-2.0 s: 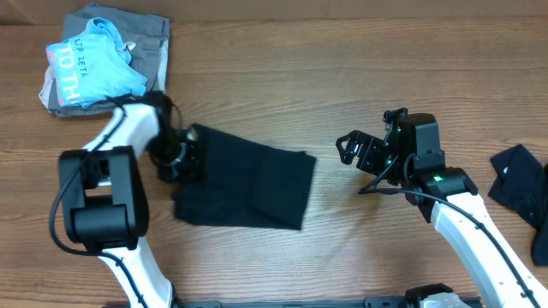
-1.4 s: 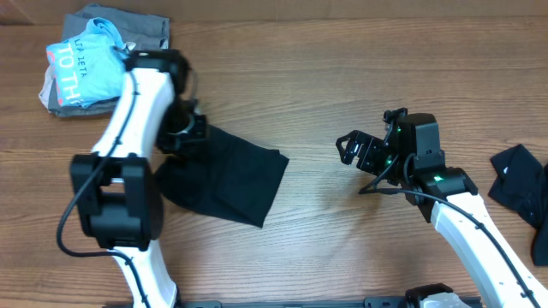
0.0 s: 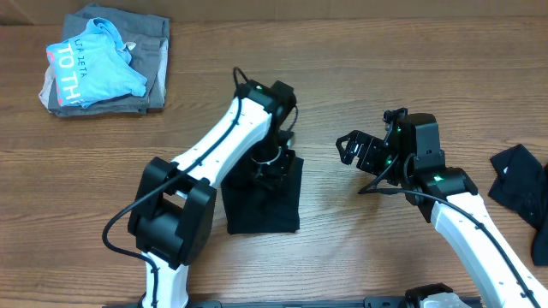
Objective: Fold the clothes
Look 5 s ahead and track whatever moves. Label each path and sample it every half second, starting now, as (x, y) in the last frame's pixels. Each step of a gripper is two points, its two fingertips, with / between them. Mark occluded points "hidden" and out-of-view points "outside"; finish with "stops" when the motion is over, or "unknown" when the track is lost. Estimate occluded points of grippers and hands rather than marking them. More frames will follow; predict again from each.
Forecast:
black garment with white label: (261, 194) (261, 192) (261, 190) (261, 190) (261, 190) (261, 190) (268, 189) (277, 189) (282, 189) stops
robot's left gripper: (274, 188)/(279, 189) (284, 183)/(293, 184) (221, 138)/(246, 136) (203, 161)/(227, 155) (221, 167)/(240, 161) (248, 153)/(249, 153) (276, 137)/(277, 136) (306, 157)/(314, 153) (309, 165)/(329, 159) (258, 142)/(295, 135) (239, 188)/(275, 190)
robot's right gripper: (338, 143)/(370, 155) (338, 143)/(370, 155) (338, 144)/(371, 156) (338, 144)/(371, 156) (338, 144)/(371, 156) (338, 144)/(371, 156) (338, 144)/(371, 155) (338, 144)/(371, 156) (351, 144)/(382, 165) (347, 138)/(377, 156) (335, 143)/(360, 156)

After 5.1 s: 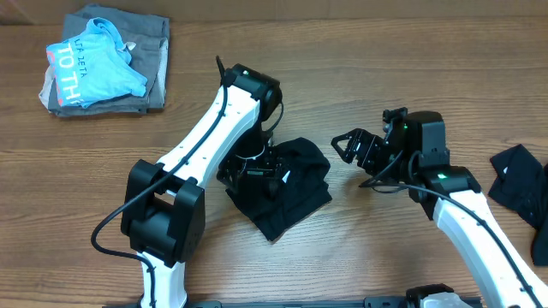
black garment with white label: (282, 188) (282, 188) (282, 188) (282, 188) (289, 189) (299, 191) stops
robot's left gripper: (237, 192)/(272, 194) (237, 208)/(270, 214) (240, 215)/(267, 219) (255, 227)/(255, 227) (252, 239)/(253, 239) (243, 238)/(243, 238) (244, 190)/(267, 193) (272, 191)/(297, 201) (289, 190)/(310, 209) (293, 193)/(312, 214) (293, 202)/(293, 202)
robot's right gripper: (332, 143)/(356, 156) (323, 147)/(338, 157) (307, 155)/(323, 164) (318, 160)/(319, 161) (334, 168)/(334, 168) (353, 181)/(359, 185) (349, 173)/(382, 194) (359, 153)/(390, 177) (376, 146)/(403, 173) stops

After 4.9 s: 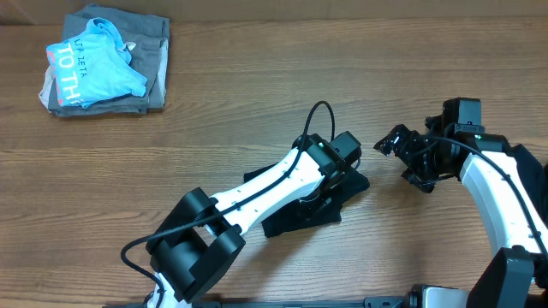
black garment with white label: (303, 192) (299, 198) (290, 210) (290, 210) (290, 210) (290, 210) (290, 210) (288, 210) (277, 198) (276, 194) (276, 193)
robot's left gripper: (295, 200)/(297, 203) (281, 211)/(282, 211) (274, 229)/(285, 239) (289, 240)/(292, 242) (229, 156)/(238, 156) (217, 160)/(219, 160) (217, 160)/(220, 160) (217, 160)/(220, 160) (217, 158)/(221, 158) (214, 158)/(229, 156) (220, 177)/(249, 175)
robot's right gripper: (375, 148)/(403, 174) (375, 148)/(403, 174) (375, 148)/(403, 174) (376, 146)/(403, 173) (376, 175)/(376, 175) (323, 245)/(323, 245) (306, 254)/(306, 254) (317, 248)/(317, 248) (317, 207)/(317, 208) (342, 147)/(342, 147) (378, 111)/(403, 139)

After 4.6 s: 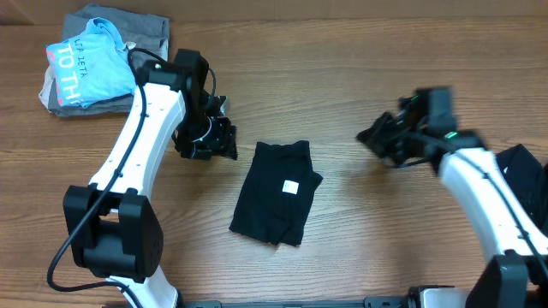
black garment with white label: (276, 193) (276, 193) (276, 193) (279, 195) (291, 192) (279, 145) (250, 94) (213, 51) (167, 49) (121, 47) (115, 53)
robot's left gripper: (210, 158)/(235, 157) (223, 180)/(251, 179) (237, 182)/(264, 180) (255, 186)/(276, 183) (277, 192)/(277, 192) (268, 149)/(269, 149) (238, 92)/(239, 92) (194, 34)/(195, 34) (127, 25)/(128, 25) (87, 38)/(88, 37) (96, 60)/(101, 58)
robot's right gripper: (357, 138)/(357, 138) (377, 114)/(403, 142) (365, 115)/(392, 137) (365, 113)/(392, 134) (365, 112)/(392, 132) (365, 112)/(392, 132) (365, 112)/(392, 132) (365, 111)/(392, 131) (365, 111)/(392, 131) (362, 111)/(390, 130) (352, 110)/(380, 127)

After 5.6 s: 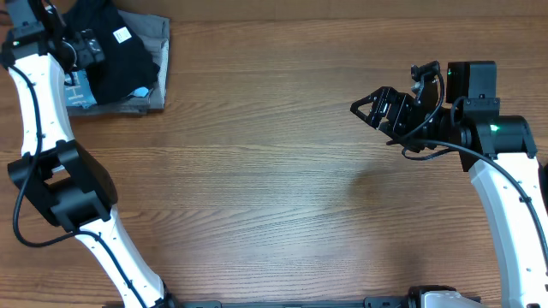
robot's left gripper: (59, 66)/(92, 50) (48, 11)/(48, 11) (85, 57)/(85, 57) (73, 56)/(74, 56) (95, 22)/(95, 22) (110, 50)/(114, 49) (81, 20)/outside (107, 88)/(152, 66) (113, 179)/(173, 186) outside outside
robot's right gripper: (352, 110)/(380, 127) (352, 110)/(380, 127) (352, 109)/(380, 126) (351, 109)/(379, 126) (348, 110)/(376, 126) (349, 108)/(377, 125) (347, 106)/(376, 124) (378, 196)/(412, 208) (409, 276)/(442, 279) (426, 281)/(459, 294) (428, 280)/(461, 294)

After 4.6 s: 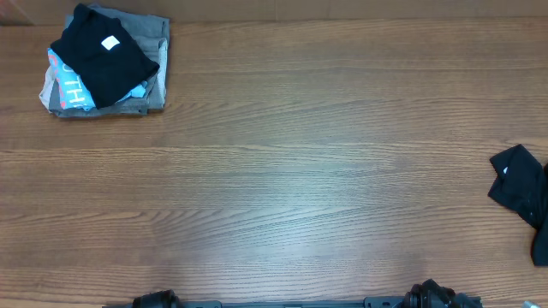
robot's left gripper: outside outside outside outside outside outside outside outside outside outside (131, 289)/outside
robot's right gripper: (427, 281)/(460, 294) (428, 280)/(461, 294) (428, 280)/(461, 294) (436, 227)/(470, 241) (405, 182)/(437, 187) (394, 173)/(435, 169) (409, 165)/(451, 166) (399, 172)/(441, 174) stops

